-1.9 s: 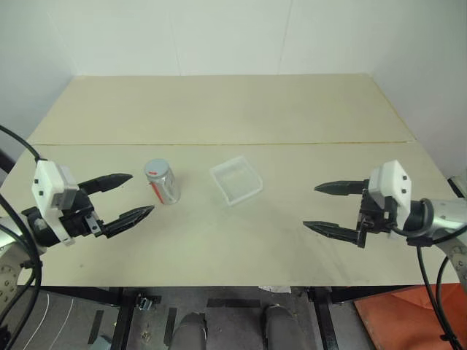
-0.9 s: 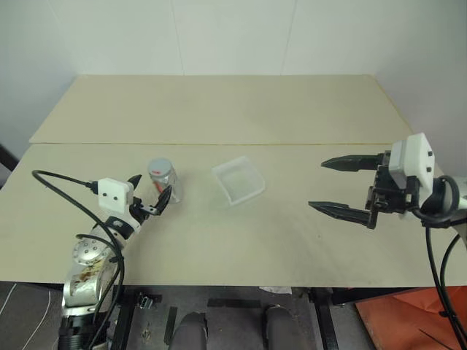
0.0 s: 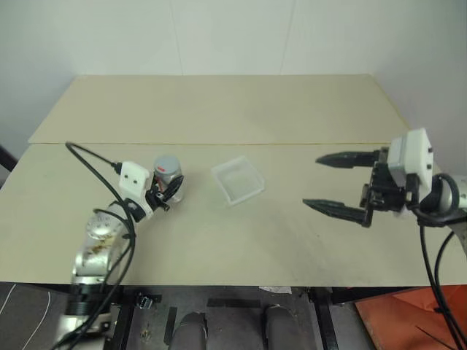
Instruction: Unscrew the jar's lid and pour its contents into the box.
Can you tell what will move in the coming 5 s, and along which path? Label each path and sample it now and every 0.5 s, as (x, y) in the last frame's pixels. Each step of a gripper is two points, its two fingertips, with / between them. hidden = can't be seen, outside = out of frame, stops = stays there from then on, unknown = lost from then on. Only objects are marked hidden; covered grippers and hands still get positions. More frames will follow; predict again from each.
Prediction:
silver jar with red stripe: (169, 180) (212, 161) (225, 166) (230, 176) (233, 183) (229, 174) (229, 168) (225, 168) (209, 174) (223, 173) (226, 171)
gray lid with red mark: (166, 165) (209, 141) (223, 145) (229, 154) (232, 161) (228, 151) (228, 145) (224, 147) (208, 153) (222, 152) (225, 149)
left gripper: (155, 171)/(183, 176) (214, 147)/(227, 165) (233, 151)/(240, 173) (239, 159)/(243, 185) (243, 164)/(246, 193) (239, 156)/(243, 179) (239, 151)/(244, 171) (235, 152)/(239, 173) (220, 157)/(224, 180) (233, 157)/(238, 179) (236, 156)/(241, 177)
right gripper: (315, 160)/(302, 201) (255, 123)/(237, 158) (233, 127)/(224, 160) (222, 140)/(225, 171) (216, 148)/(228, 180) (234, 129)/(228, 163) (229, 120)/(211, 151) (222, 125)/(204, 155) (266, 118)/(247, 144) (233, 122)/(215, 153) (217, 126)/(201, 159)

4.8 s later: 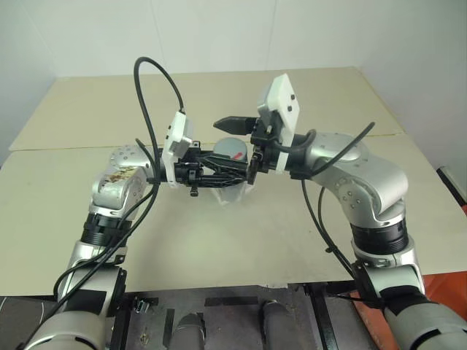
silver jar with red stripe: (231, 173) (219, 169) (216, 171) (228, 170) (228, 170) (224, 169) stops
gray lid with red mark: (230, 151) (217, 147) (215, 150) (228, 149) (227, 148) (222, 147) (221, 147) (222, 146) (223, 146) (222, 147) (220, 149)
left gripper: (242, 157)/(246, 179) (228, 154)/(233, 175) (227, 156)/(232, 178) (238, 155)/(242, 176) (237, 154)/(242, 176) (234, 154)/(239, 176) stops
right gripper: (213, 125)/(196, 158) (224, 127)/(209, 160) (256, 121)/(239, 150) (224, 126)/(213, 162) (219, 127)/(205, 160) (242, 133)/(228, 166) (246, 134)/(231, 171) (234, 128)/(218, 164) (222, 122)/(206, 157) (238, 130)/(223, 164) (237, 130)/(223, 166)

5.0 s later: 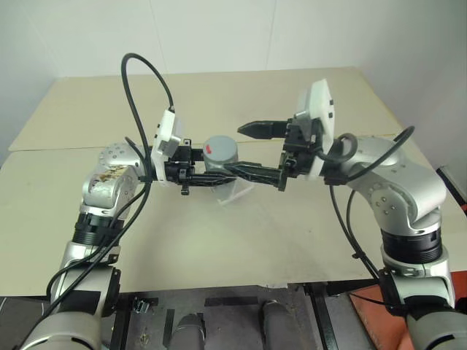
silver jar with red stripe: (221, 171) (223, 174) (222, 174) (204, 154) (187, 128) (204, 127) (239, 133) (234, 127) (193, 125) (201, 133) (229, 135)
gray lid with red mark: (220, 149) (221, 152) (220, 150) (275, 116) (296, 188) (298, 189) (305, 191) (305, 191) (300, 189) stops
left gripper: (232, 155)/(237, 177) (233, 159)/(237, 182) (233, 159)/(237, 182) (212, 141)/(219, 160) (183, 117)/(202, 129) (207, 128)/(212, 115) (249, 143)/(255, 137) (241, 136)/(249, 131) (186, 122)/(204, 128) (196, 132)/(213, 134) (233, 140)/(243, 137)
right gripper: (237, 130)/(223, 166) (222, 131)/(208, 166) (217, 136)/(208, 163) (277, 104)/(260, 124) (299, 184)/(282, 195) (300, 165)/(281, 184) (283, 160)/(268, 184) stops

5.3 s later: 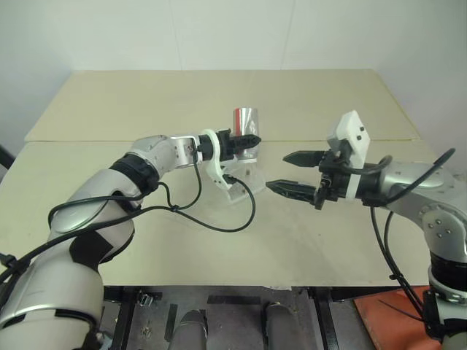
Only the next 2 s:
silver jar with red stripe: (246, 136) (218, 111) (178, 119) (175, 152) (178, 164)
larger brown pellet: (247, 172) (240, 185) (235, 185) stops
left gripper: (255, 145)/(261, 139) (230, 121)/(233, 105) (171, 114)/(191, 116) (161, 142)/(188, 147) (162, 160)/(187, 172)
right gripper: (282, 159)/(265, 184) (282, 159)/(265, 184) (283, 159)/(265, 183) (284, 162)/(267, 186) (286, 169)/(270, 194)

